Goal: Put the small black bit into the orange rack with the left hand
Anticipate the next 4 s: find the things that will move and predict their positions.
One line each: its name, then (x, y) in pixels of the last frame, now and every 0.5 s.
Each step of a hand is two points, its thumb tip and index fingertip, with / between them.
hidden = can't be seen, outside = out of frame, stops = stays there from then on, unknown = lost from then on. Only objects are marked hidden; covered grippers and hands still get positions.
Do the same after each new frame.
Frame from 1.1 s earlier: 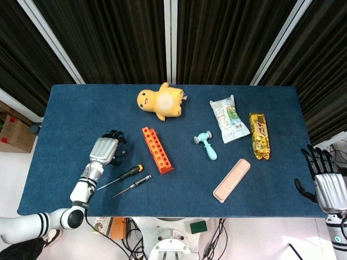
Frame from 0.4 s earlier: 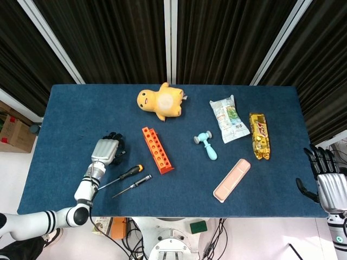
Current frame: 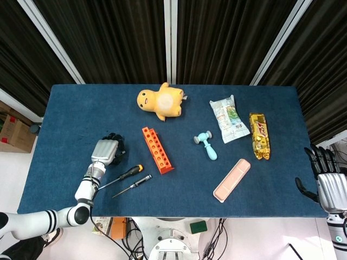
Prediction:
small black bit: (119, 154) (121, 154) (120, 145) (125, 138) (140, 139) (148, 142) (151, 144) (151, 147) (153, 145)
left robot hand: (122, 156)/(123, 152) (124, 156)/(125, 152) (120, 148)/(121, 144) (124, 139)/(124, 134) (140, 140)/(140, 135) (147, 142)/(148, 138) (151, 144)/(151, 140) (150, 147)/(156, 136) (146, 148)/(150, 116)
right robot hand: (297, 178)/(305, 148) (299, 177)/(307, 147) (298, 176)/(307, 146) (299, 175)/(310, 146) (301, 175)/(311, 145) stops

